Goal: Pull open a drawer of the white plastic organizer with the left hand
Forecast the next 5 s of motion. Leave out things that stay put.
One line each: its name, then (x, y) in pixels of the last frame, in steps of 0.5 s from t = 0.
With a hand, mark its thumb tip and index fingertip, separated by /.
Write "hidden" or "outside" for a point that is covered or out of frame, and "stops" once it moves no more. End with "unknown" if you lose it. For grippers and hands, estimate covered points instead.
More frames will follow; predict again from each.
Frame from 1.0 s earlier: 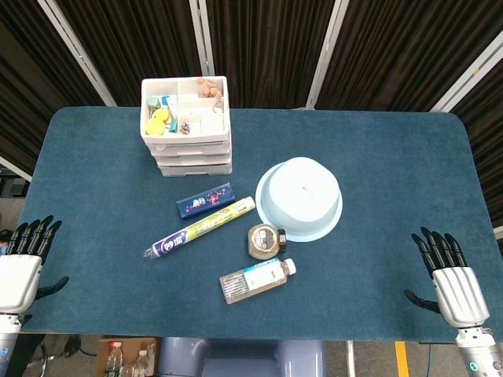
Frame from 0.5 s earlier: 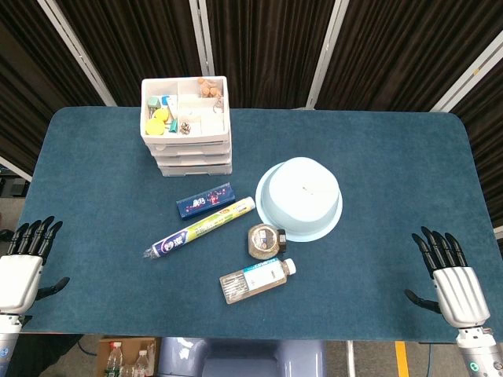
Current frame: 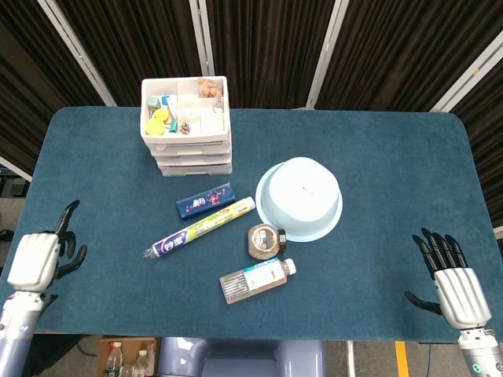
white plastic drawer organizer: (188, 127) (188, 127) (188, 127) (188, 127) (191, 127) (192, 128) (192, 130) (192, 130) (192, 130) (193, 135) (193, 140)
left robot hand: (85, 246)/(79, 201) (136, 203)/(134, 172) (181, 183)/(179, 157) (199, 174)/(196, 152) (207, 170)/(207, 151) (207, 180)/(211, 161) (196, 182)/(203, 162) (179, 178)/(187, 156) (163, 174)/(167, 156) (176, 192)/(182, 177) (182, 207)/(189, 192)

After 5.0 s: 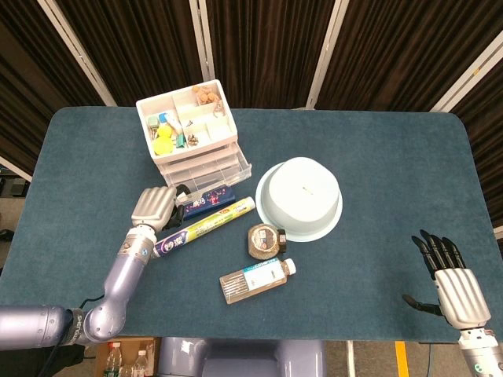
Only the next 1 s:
left robot hand: (182, 207)/(189, 192) (175, 217)/(180, 175) (121, 246)/(121, 191)

